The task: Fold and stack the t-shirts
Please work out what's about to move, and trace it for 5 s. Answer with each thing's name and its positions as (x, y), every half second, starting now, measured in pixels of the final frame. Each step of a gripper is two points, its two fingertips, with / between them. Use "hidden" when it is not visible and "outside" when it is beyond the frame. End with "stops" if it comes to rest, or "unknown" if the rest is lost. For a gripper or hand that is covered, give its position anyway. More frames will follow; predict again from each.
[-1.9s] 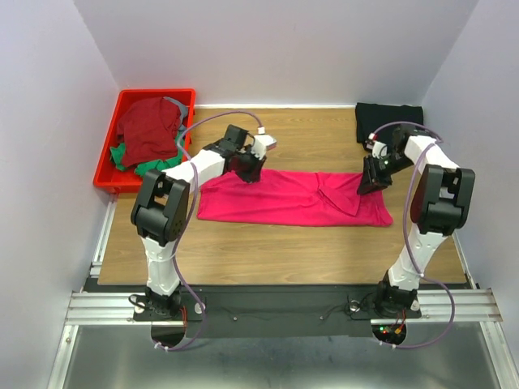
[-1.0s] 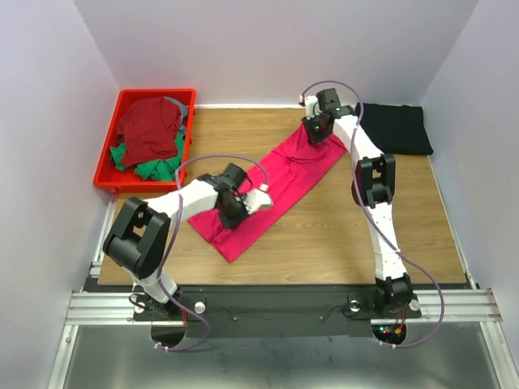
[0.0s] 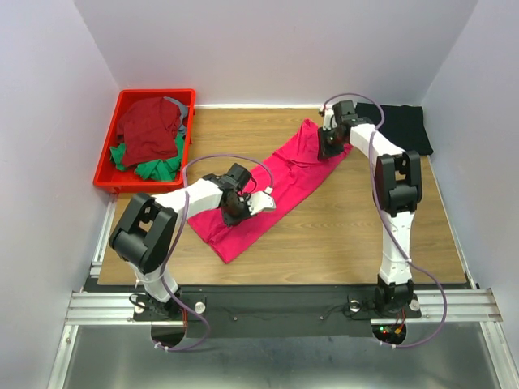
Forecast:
pink t-shirt: (268, 190) (283, 191) (287, 190) (287, 190) (287, 190) (286, 190) (286, 188) (289, 188) (295, 190) stops
robot's left gripper: (237, 225)/(237, 225) (276, 241)/(276, 241) (298, 232)/(299, 233) (290, 236)/(290, 237) (290, 242)/(290, 243) (278, 246)/(278, 247) (268, 250)/(268, 251) (289, 248)/(289, 248) (293, 252)/(293, 257) (259, 261)/(257, 267) (262, 260)/(259, 267)
robot's right gripper: (319, 158)/(321, 158) (315, 141)/(316, 141) (308, 133)/(315, 132) (303, 153)/(308, 152) (301, 179)/(305, 179) (303, 182)/(307, 181) (304, 178)/(307, 177) (303, 168)/(306, 167) (308, 177)/(322, 170) (320, 240)/(324, 224) (316, 269)/(313, 254)

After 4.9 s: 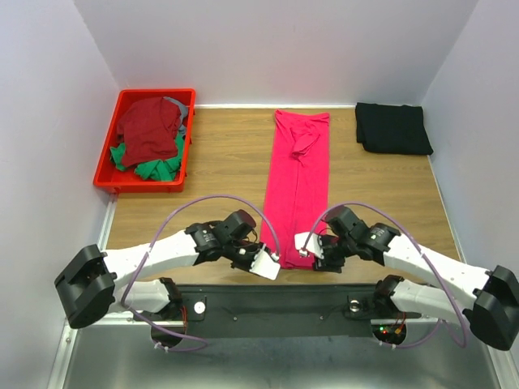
pink t-shirt: (297, 191) (297, 191) (297, 191) (297, 191) (298, 191) (298, 189) (299, 180) (300, 171) (300, 167) (300, 164) (300, 161)
robot's left gripper: (262, 260)/(259, 267) (266, 260)/(262, 267) (264, 265)/(261, 270) (263, 265)/(263, 265) (265, 260)/(259, 270) (263, 262)/(263, 262) (267, 226)/(267, 226) (273, 194)/(273, 194) (279, 169)/(279, 169) (273, 160)/(273, 160) (273, 151)/(273, 160)
robot's right gripper: (317, 269)/(315, 253) (318, 271)/(315, 258) (314, 267)/(313, 263) (316, 264)/(316, 264) (317, 265)/(317, 265) (318, 260)/(318, 260) (314, 234)/(314, 234) (321, 200)/(321, 200) (322, 173)/(322, 173) (320, 163)/(320, 163) (321, 167)/(324, 152)

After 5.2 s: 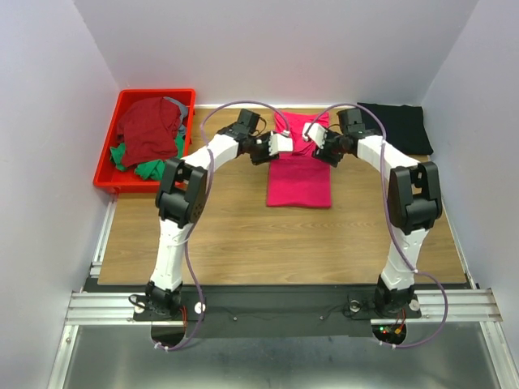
pink t-shirt: (300, 160) (300, 160) (300, 160) (300, 160) (299, 162) (297, 170) (299, 189) (300, 209) (300, 222) (295, 212) (294, 225)
robot's left gripper: (270, 152)/(270, 161) (268, 183)/(268, 193) (274, 199)/(273, 209) (275, 201)/(275, 203) (275, 204)/(275, 204) (276, 210)/(276, 210) (280, 238)/(280, 238) (282, 262)/(282, 262) (277, 216)/(277, 216) (273, 192)/(273, 192) (265, 216)/(265, 216)
robot's right gripper: (322, 160)/(326, 147) (324, 199)/(326, 189) (325, 216)/(326, 207) (326, 210)/(327, 202) (326, 210)/(326, 210) (331, 208)/(331, 208) (339, 224)/(339, 224) (345, 238)/(345, 238) (328, 209)/(328, 209) (322, 198)/(322, 198) (320, 211)/(320, 211)

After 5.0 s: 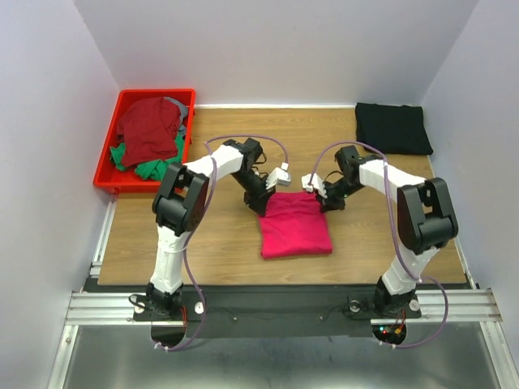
robot's left gripper: (265, 216)/(265, 216) (270, 207)/(270, 215) (290, 203)/(289, 213) (294, 210)/(295, 219) (296, 218)/(296, 222) (298, 220)/(298, 220) (303, 207)/(303, 207) (299, 197)/(299, 197) (296, 193)/(296, 197) (275, 171)/(278, 180) (270, 185)/(273, 192)
robot's right gripper: (320, 212)/(320, 212) (324, 211)/(326, 197) (300, 188)/(305, 183) (295, 202)/(300, 199) (296, 206)/(299, 204) (296, 206)/(298, 205) (296, 207)/(297, 206) (294, 207)/(296, 206) (300, 175)/(306, 172) (318, 171)/(326, 168) (315, 183)/(322, 179)

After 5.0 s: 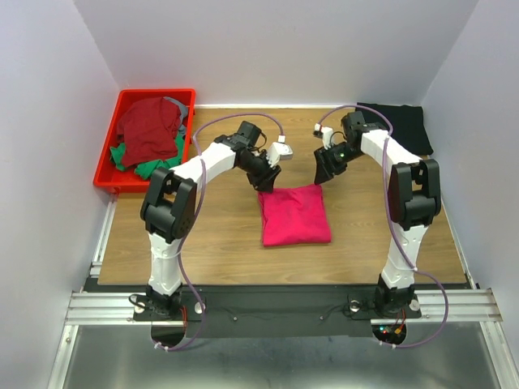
pink t-shirt: (294, 216) (294, 216) (294, 216) (294, 216) (294, 216) (294, 211) (294, 207) (294, 205) (294, 205) (290, 195) (290, 195)
robot's left gripper: (270, 185)/(273, 192) (269, 193)/(271, 197) (271, 193)/(271, 193) (269, 189)/(272, 196) (268, 193)/(268, 193) (266, 186)/(266, 186) (265, 188)/(265, 188) (251, 151)/(264, 163) (240, 148)/(253, 155) (236, 167)/(249, 173) (237, 163)/(249, 171)
robot's right gripper: (315, 183)/(322, 179) (316, 187)/(321, 183) (317, 189)/(321, 185) (317, 192)/(320, 190) (319, 189)/(319, 189) (323, 183)/(323, 183) (322, 183)/(322, 183) (312, 157)/(328, 151) (274, 190)/(283, 194) (271, 184)/(279, 189) (277, 209)/(284, 213)

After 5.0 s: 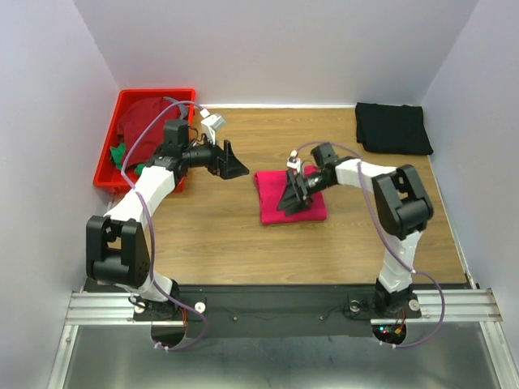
robot's left gripper: (237, 163)/(249, 171) (235, 163)/(247, 172) (241, 170)/(252, 179) (275, 184)/(278, 185) (268, 179)/(270, 179) (279, 145)/(291, 169) (310, 196)/(316, 222) (317, 203)/(319, 218) (320, 208)/(321, 213) (321, 205)/(321, 205) (322, 204)/(322, 204)
robot's right gripper: (277, 209)/(284, 214) (277, 212)/(285, 216) (293, 211)/(300, 218) (294, 217)/(300, 223) (298, 207)/(306, 211) (327, 181)/(339, 183) (336, 198)/(352, 203) (333, 199)/(349, 208) (329, 197)/(343, 210) (324, 190)/(333, 207) (315, 180)/(319, 194)

